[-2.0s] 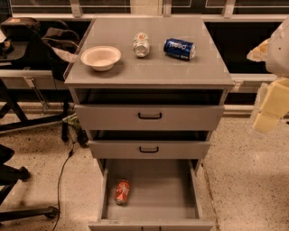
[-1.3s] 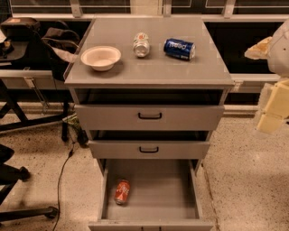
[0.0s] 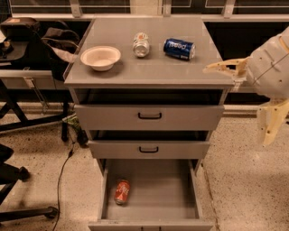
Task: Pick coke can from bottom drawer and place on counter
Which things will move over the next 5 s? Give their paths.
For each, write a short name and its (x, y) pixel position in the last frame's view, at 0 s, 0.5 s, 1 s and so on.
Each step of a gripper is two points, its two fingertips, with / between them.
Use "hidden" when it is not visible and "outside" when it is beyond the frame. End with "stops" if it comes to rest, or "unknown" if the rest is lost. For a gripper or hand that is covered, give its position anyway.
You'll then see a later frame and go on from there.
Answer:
robot gripper with yellow fingers: (204, 70)/(265, 145) (199, 75)/(265, 148) (197, 77)/(266, 149) (184, 80)/(250, 145) (173, 87)/(234, 145) (175, 97)/(230, 159) (177, 104)/(223, 177) (173, 107)/(214, 179) (166, 113)/(202, 179) (157, 120)/(188, 178) (151, 129)/(180, 183)

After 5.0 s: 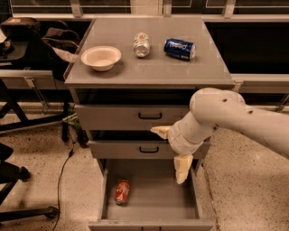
robot gripper with yellow fingers: (151, 129)/(180, 183) (147, 138)/(176, 189) (145, 139)/(174, 190) (143, 145)/(172, 193) (142, 151)/(169, 197) (141, 154)/(166, 199) (140, 157)/(163, 202) (141, 155)/(160, 201) (139, 152)/(157, 196) (137, 150)/(154, 191) (135, 151)/(154, 189)

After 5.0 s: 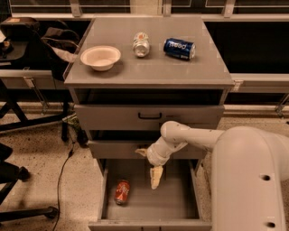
robot gripper with yellow fingers: (135, 151)/(154, 189) (135, 154)/(154, 190) (135, 154)/(154, 190) (138, 157)/(154, 197) (140, 161)/(153, 201) (139, 162)/(152, 202) (136, 161)/(150, 199) (136, 162)/(148, 202) (135, 165)/(146, 202) (133, 167)/(144, 203) (129, 169)/(141, 204)

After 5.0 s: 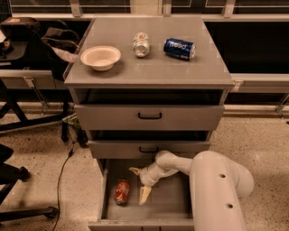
robot gripper with yellow fingers: (129, 169)/(141, 204) (125, 170)/(137, 206) (125, 172)/(134, 207) (126, 172)/(132, 208) (124, 172)/(130, 208) (123, 172)/(127, 207) (122, 172)/(125, 207) (121, 173)/(123, 207) (120, 175)/(122, 206) (119, 177)/(121, 204) (119, 179)/(120, 204)

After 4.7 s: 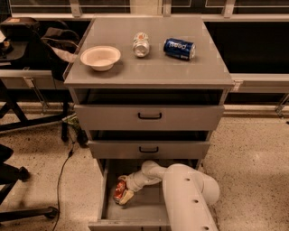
red coke can: (121, 191) (121, 192) (121, 192) (120, 192) (120, 193) (119, 193) (118, 193) (115, 191) (113, 189) (111, 188) (109, 188)
robot gripper with yellow fingers: (119, 178)/(121, 204) (119, 179)/(120, 205) (118, 179)/(120, 205) (119, 179)/(120, 207) (119, 178)/(120, 208) (118, 178)/(119, 209) (116, 178)/(119, 209) (114, 176)/(117, 208) (112, 174)/(116, 206) (109, 172)/(114, 206) (107, 172)/(112, 205)

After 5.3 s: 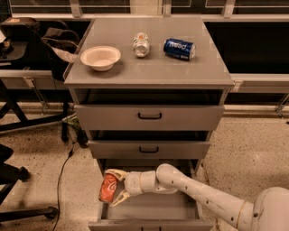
red coke can: (108, 188) (105, 186) (103, 183) (103, 180) (103, 179) (109, 173) (114, 162) (118, 150) (121, 137) (120, 135) (120, 125)
robot gripper with yellow fingers: (105, 171)/(111, 205) (102, 169)/(107, 204) (99, 164)/(105, 202) (99, 161)/(105, 200) (99, 161)/(105, 200) (105, 153)/(110, 194) (112, 142)/(115, 184) (117, 129)/(118, 171) (121, 116)/(121, 159) (122, 115)/(122, 153) (128, 109)/(126, 132)

